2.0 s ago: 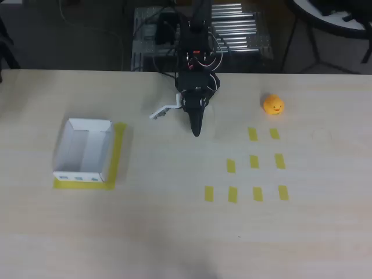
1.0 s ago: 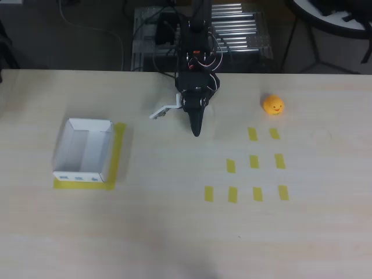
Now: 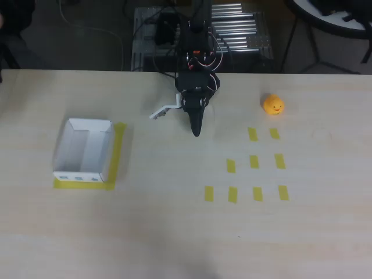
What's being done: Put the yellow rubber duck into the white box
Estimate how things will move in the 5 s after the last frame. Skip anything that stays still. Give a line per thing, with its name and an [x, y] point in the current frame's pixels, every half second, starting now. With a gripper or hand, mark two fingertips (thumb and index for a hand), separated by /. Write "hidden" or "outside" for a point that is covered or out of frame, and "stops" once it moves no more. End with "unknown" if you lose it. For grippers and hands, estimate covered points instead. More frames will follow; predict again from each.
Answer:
operator's hand: outside outside outside outside outside outside outside [20, 80]/[35, 67] [26, 92]/[42, 81] [27, 96]/[41, 86] [22, 94]/[33, 83]
gripper: [197, 137]/[197, 137] [197, 137]/[197, 137] [197, 136]/[197, 136] [201, 125]/[201, 125] [228, 118]/[228, 118] [250, 106]/[250, 106] [257, 99]/[282, 103] [261, 86]/[295, 89] [258, 95]/[291, 100] [258, 98]/[289, 104] [255, 102]/[278, 107]

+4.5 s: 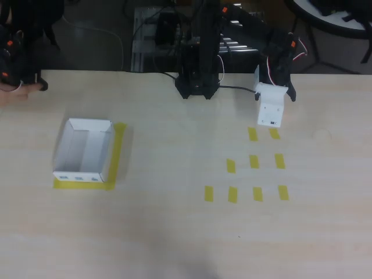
yellow rubber duck: hidden hidden hidden [271, 106] [247, 106] [185, 86] [116, 70] [99, 91] [93, 104] [86, 118] [84, 129]
operator's hand: [27, 96]/[41, 86] [22, 94]/[33, 83] [17, 92]/[25, 80] [12, 90]/[16, 77] outside outside outside outside outside outside outside
gripper: [258, 98]/[289, 104] [255, 102]/[278, 107] [260, 104]/[267, 105] [268, 104]/[274, 105] [262, 105]/[269, 107] [184, 88]/[185, 87] [119, 73]/[117, 70] [103, 92]/[98, 90] [98, 108]/[92, 108] [89, 120]/[83, 120] [87, 130]/[81, 130]

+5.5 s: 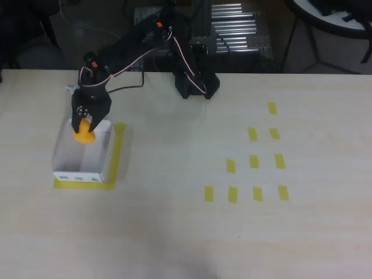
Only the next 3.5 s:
yellow rubber duck: [84, 132] [85, 141] stops
gripper: [89, 133]/[80, 133] [87, 134]/[73, 135] [100, 127]/[100, 127] [172, 125]/[171, 125] [192, 132]/[192, 132] [194, 133]/[194, 133] stops

